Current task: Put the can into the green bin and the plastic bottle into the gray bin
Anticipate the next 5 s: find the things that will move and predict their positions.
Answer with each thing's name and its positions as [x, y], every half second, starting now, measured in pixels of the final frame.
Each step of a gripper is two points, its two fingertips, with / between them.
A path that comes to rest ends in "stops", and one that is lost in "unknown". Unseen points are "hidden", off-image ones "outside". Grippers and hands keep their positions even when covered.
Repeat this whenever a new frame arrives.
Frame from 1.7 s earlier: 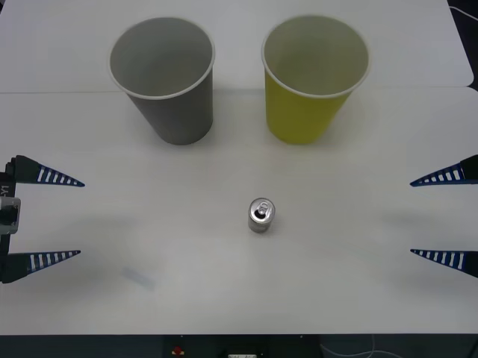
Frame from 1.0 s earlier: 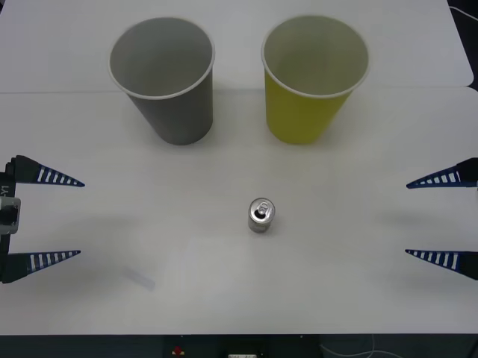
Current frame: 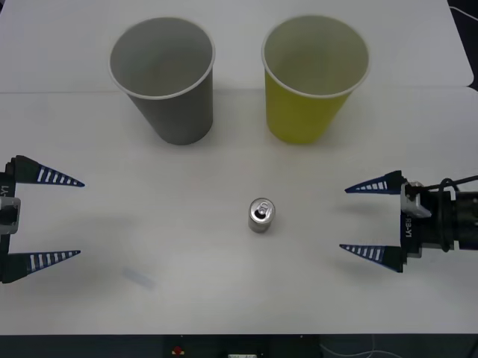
small Pepsi can: [261, 215] [261, 215] [261, 215] [261, 215] [262, 215] [264, 215] [271, 215] [293, 205] [316, 191] [352, 155] [388, 119]
robot's right gripper: [340, 254]/[342, 202] [299, 250]/[304, 202] [271, 248]/[278, 202] [250, 250]/[258, 204] [246, 242]/[252, 209] [248, 223]/[248, 220] [255, 222]/[255, 219] [275, 213]/[275, 211] [296, 195]/[297, 193] [327, 153]/[328, 151] [363, 117]/[365, 116]

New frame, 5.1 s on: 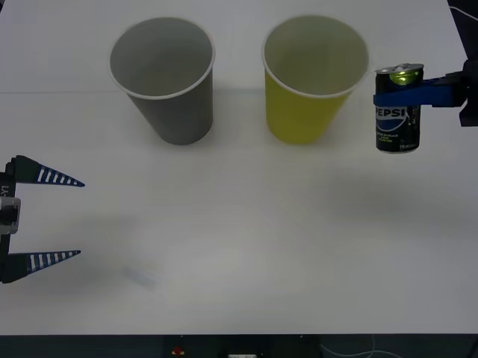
small Pepsi can: [398, 109] [374, 79] [349, 49] [329, 25] hidden hidden hidden hidden hidden hidden hidden
robot's right gripper: [374, 109]/[376, 108] [381, 61]/[383, 60] [339, 33]/[341, 32] [310, 27]/[312, 27] [297, 35]/[320, 25] [295, 40]/[329, 22] [320, 61]/[346, 37] [345, 122]/[363, 80] [377, 194]/[382, 134] [399, 237]/[395, 172] [403, 248]/[399, 184]

